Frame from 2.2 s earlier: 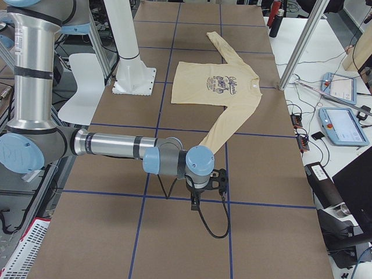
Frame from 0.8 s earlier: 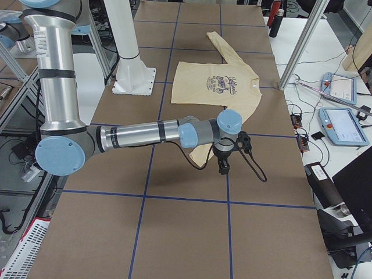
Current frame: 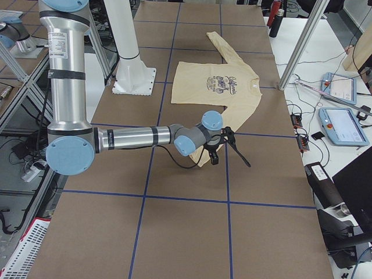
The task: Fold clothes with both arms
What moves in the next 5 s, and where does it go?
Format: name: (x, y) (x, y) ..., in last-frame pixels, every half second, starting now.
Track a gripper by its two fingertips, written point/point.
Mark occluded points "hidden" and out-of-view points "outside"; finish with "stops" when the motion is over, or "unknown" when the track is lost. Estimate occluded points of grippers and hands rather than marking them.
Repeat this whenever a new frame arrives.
cream long-sleeve printed shirt: (220, 91) (220, 91) (220, 91) (220, 91) (220, 91) (220, 91) (220, 91) (221, 89) (220, 86) (219, 83) (219, 82)
robot's right gripper: (208, 147)/(214, 162) (201, 150)/(206, 164) (199, 153)/(205, 167) (197, 155)/(202, 169) (197, 158)/(201, 169) (199, 160)/(200, 164) (203, 156)/(203, 156) (216, 130)/(216, 130) (232, 93)/(232, 93) (242, 56)/(242, 56) (241, 41)/(241, 42)

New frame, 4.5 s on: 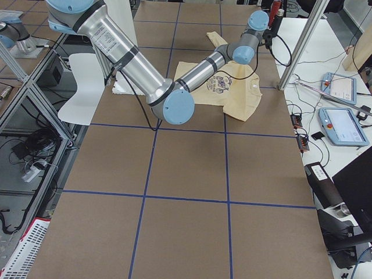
robot's left gripper: outside/(221, 1) outside/(221, 2) outside/(221, 2) outside/(222, 3) (225, 0)/(224, 4) outside/(224, 4) (227, 4)/(226, 7) (222, 20)/(223, 24) (215, 27)/(216, 32) (213, 29)/(213, 34) (211, 31)/(212, 36)
robot's right gripper: (242, 58)/(242, 58) (241, 41)/(241, 42) (237, 49)/(237, 49) (236, 55)/(236, 55) (235, 54)/(236, 57) (235, 47)/(236, 57) (234, 54)/(234, 65) (231, 65)/(232, 75) (229, 85)/(231, 95) (229, 92)/(232, 103) (229, 92)/(232, 104)

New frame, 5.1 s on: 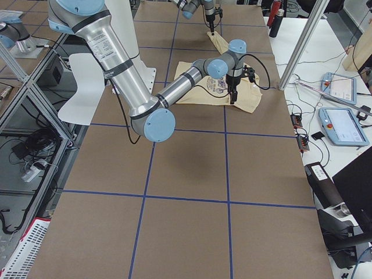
robot's left gripper: (212, 32)/(212, 35) (212, 34)/(212, 35) (212, 34)/(212, 34) (226, 31)/(226, 31) (232, 29)/(232, 29) (227, 40)/(227, 40) (225, 54)/(225, 54) (223, 68)/(223, 68) (215, 78)/(215, 78) (212, 84)/(213, 85) (211, 79)/(212, 80)
robot's right gripper: (229, 92)/(232, 104) (229, 94)/(231, 105) (226, 99)/(228, 111) (218, 111)/(220, 123) (212, 119)/(215, 131) (212, 121)/(214, 133) (211, 121)/(213, 132) (210, 120)/(212, 132) (210, 122)/(212, 134) (210, 121)/(213, 133) (210, 117)/(212, 129)

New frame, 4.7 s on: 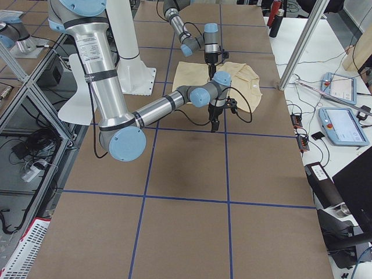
robot's left gripper: (212, 84)/(213, 84) (210, 73)/(212, 74) (207, 61)/(209, 63) (206, 56)/(207, 59) (206, 56)/(207, 59) (205, 57)/(207, 59) (205, 57)/(207, 59) (205, 57)/(206, 59) (205, 57)/(206, 59) (205, 57)/(206, 60) (197, 59)/(199, 63)
robot's right gripper: (210, 120)/(213, 132) (208, 109)/(209, 121) (191, 93)/(190, 104) (174, 89)/(173, 100) (170, 93)/(168, 103) (173, 96)/(172, 106) (173, 97)/(171, 107) (172, 99)/(171, 106) (172, 101)/(172, 102) (174, 99)/(174, 99) (176, 97)/(176, 97)

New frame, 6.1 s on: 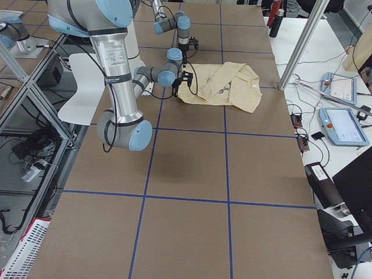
robot's left gripper: (182, 61)/(184, 68) (181, 62)/(182, 68) (180, 65)/(181, 67) (179, 61)/(179, 61) (176, 58)/(176, 59) (167, 61)/(167, 61) (175, 56)/(175, 56) (199, 44)/(199, 44) (214, 45)/(214, 45) (220, 49)/(220, 49) (230, 52)/(230, 53)
robot's right gripper: (176, 96)/(176, 96) (177, 94)/(177, 94) (178, 94)/(178, 94) (178, 94)/(178, 94) (175, 94)/(175, 94) (160, 92)/(160, 92) (170, 89)/(170, 89) (194, 83)/(194, 83) (220, 83)/(220, 83) (235, 85)/(235, 85) (239, 93)/(239, 93)

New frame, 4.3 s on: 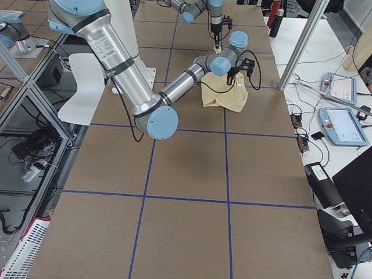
robot's left gripper: (218, 49)/(218, 49) (228, 51)/(228, 51) (233, 55)/(233, 55) (232, 60)/(233, 60) (233, 60)/(233, 60) (234, 60)/(234, 60) (234, 60)/(234, 60) (234, 58)/(234, 61) (233, 53)/(235, 60) (231, 48)/(233, 55) (229, 45)/(231, 52)
robot's right gripper: (231, 84)/(231, 84) (239, 91)/(239, 91) (239, 94)/(239, 94) (237, 95)/(237, 95) (238, 97)/(238, 97) (239, 96)/(239, 96) (239, 95)/(239, 96) (239, 96)/(239, 97) (239, 95)/(239, 100) (230, 92)/(230, 104) (215, 97)/(214, 108)

